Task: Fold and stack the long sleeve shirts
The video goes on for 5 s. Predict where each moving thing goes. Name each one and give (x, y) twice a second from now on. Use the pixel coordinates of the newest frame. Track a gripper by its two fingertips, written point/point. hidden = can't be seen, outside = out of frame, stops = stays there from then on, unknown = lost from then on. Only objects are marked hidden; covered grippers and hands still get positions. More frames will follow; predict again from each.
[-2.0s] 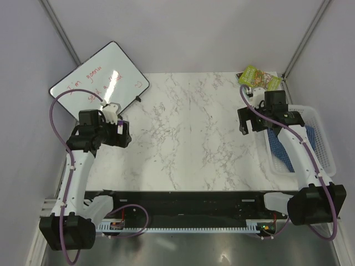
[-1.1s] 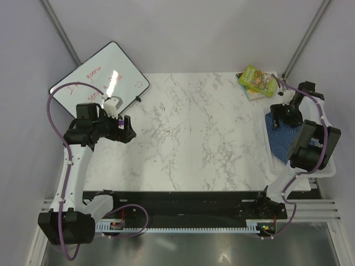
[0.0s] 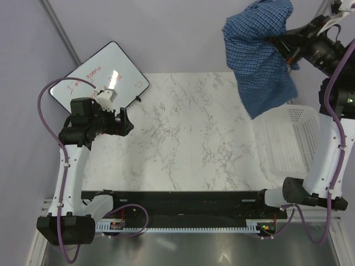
blue checked long sleeve shirt: (260, 58) (191, 136) (191, 138) (192, 138) (192, 138) (189, 112) (191, 104) (198, 110) (197, 108) (199, 110) (189, 135)
robot's left gripper: (116, 122)/(133, 126) (117, 120)/(134, 125) (128, 139)/(141, 142) (104, 132)/(117, 129) (103, 130)/(116, 126) (108, 128)/(120, 126) (139, 140)/(149, 147) (152, 139)/(160, 152) (166, 136)/(169, 139) (153, 107)/(153, 107) (156, 92)/(156, 92)
robot's right gripper: (269, 34)/(269, 34) (224, 94)/(234, 93) (187, 126)/(195, 115) (152, 141)/(156, 129) (158, 135)/(158, 135) (159, 47)/(159, 47) outside outside outside (224, 26)/(224, 26) (196, 150)/(196, 148)

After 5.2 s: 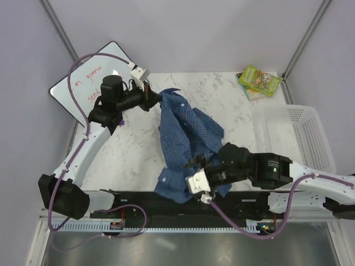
blue checked long sleeve shirt: (185, 145) (197, 159) (198, 162) (198, 163) (198, 163) (196, 163) (181, 149) (162, 132) (159, 126) (157, 122) (159, 118)
robot's left gripper: (163, 97)/(163, 97) (201, 177)/(201, 177) (185, 155)/(186, 169) (166, 132)/(172, 140) (189, 103)/(198, 114) (193, 115)/(194, 117) (161, 70)/(161, 70) (163, 69)/(163, 69) (157, 61)/(157, 61) (151, 55)/(151, 55) (146, 54)/(146, 54)
robot's right gripper: (189, 192)/(181, 167) (234, 125)/(253, 108) (213, 146)/(226, 133) (211, 155)/(222, 148) (219, 150)/(232, 150) (218, 149)/(230, 149) (212, 119)/(223, 117) (190, 118)/(200, 105) (169, 116)/(183, 103) (148, 105)/(165, 94) (174, 87)/(174, 87)

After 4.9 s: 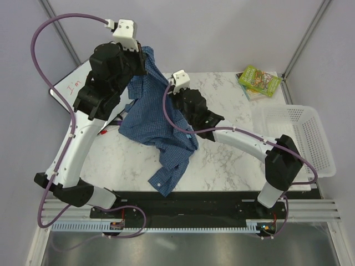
blue checked long sleeve shirt: (156, 119) (168, 115) (165, 136) (165, 142) (174, 144) (173, 142) (172, 140) (171, 138) (171, 137) (172, 136) (174, 136)
robot's left gripper: (147, 53)/(147, 53) (142, 63)/(142, 63) (129, 102)/(129, 102) (155, 99)/(155, 99) (167, 91)/(167, 91) (161, 84)/(161, 84) (151, 73)/(151, 73) (146, 70)/(146, 70) (144, 69)/(144, 69) (144, 68)/(144, 68) (132, 68)/(132, 68)
robot's right gripper: (172, 89)/(172, 89) (188, 77)/(188, 77) (173, 124)/(173, 124) (191, 121)/(191, 120) (202, 125)/(205, 123) (187, 121)/(190, 121) (184, 127)/(190, 126) (179, 148)/(183, 143) (176, 139)/(181, 135) (177, 125)/(183, 123) (193, 114)/(193, 114)

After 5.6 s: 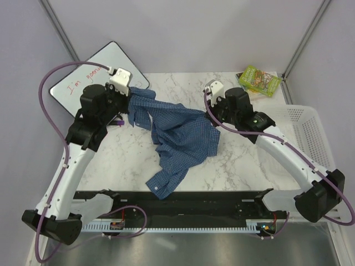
blue checked long sleeve shirt: (176, 136) (177, 140) (179, 143) (178, 143) (180, 145) (182, 149) (184, 152) stops
robot's left gripper: (132, 93)/(132, 93) (149, 112)/(149, 112) (150, 102)/(150, 102) (149, 101)/(149, 101) (158, 118)/(160, 120) (159, 117)/(167, 130) (167, 97)/(174, 106) (164, 119)/(164, 119) (148, 133)/(150, 135) (145, 111)/(149, 118) (151, 122)/(154, 130)
robot's right gripper: (205, 115)/(205, 115) (212, 136)/(213, 134) (192, 126)/(198, 116) (183, 129)/(188, 120) (195, 109)/(195, 109) (217, 132)/(217, 132) (215, 150)/(215, 150) (216, 131)/(216, 131) (221, 111)/(221, 111) (218, 114)/(218, 114) (218, 115)/(218, 115)

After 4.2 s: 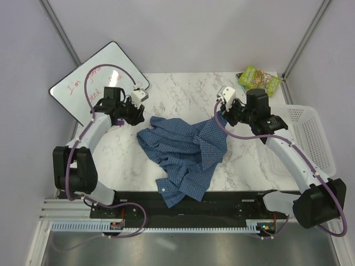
blue checked long sleeve shirt: (186, 155) (186, 155) (186, 154) (187, 150) (195, 116) (193, 122) (189, 151) (171, 160) (178, 158) (182, 155) (181, 154)
robot's left gripper: (141, 116)/(144, 120) (150, 116)/(153, 124) (151, 122)/(154, 130) (150, 116)/(150, 116) (114, 67)/(114, 67) (71, 88)/(71, 88) outside (97, 84)/(97, 84) (141, 106)/(141, 106) (138, 92)/(144, 97) (142, 136)/(148, 144)
robot's right gripper: (219, 113)/(219, 113) (218, 115)/(218, 115) (218, 116)/(218, 116) (221, 110)/(221, 110) (239, 62)/(239, 62) (273, 57)/(273, 57) outside (254, 70)/(254, 70) (236, 96)/(236, 96) (227, 93)/(236, 87) (236, 115)/(243, 111)

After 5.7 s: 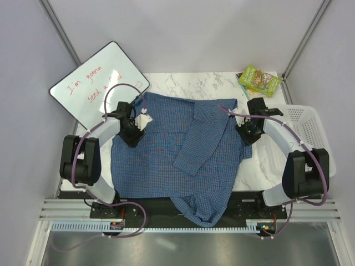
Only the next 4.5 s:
robot's left gripper: (130, 139)/(136, 146) (137, 150)/(142, 157) (145, 139)/(150, 151) (180, 198)/(172, 211) (182, 208)/(180, 211) (211, 211)/(211, 211) (201, 161)/(201, 161) (178, 148)/(182, 151) (146, 146)/(155, 148) (135, 151)/(140, 152)
robot's right gripper: (244, 145)/(246, 144) (244, 154)/(245, 153) (241, 145)/(243, 143) (230, 155)/(231, 154) (227, 159)/(227, 158) (222, 155)/(223, 154) (228, 145)/(231, 141) (228, 163)/(230, 155) (215, 181)/(214, 171) (221, 182)/(221, 182)

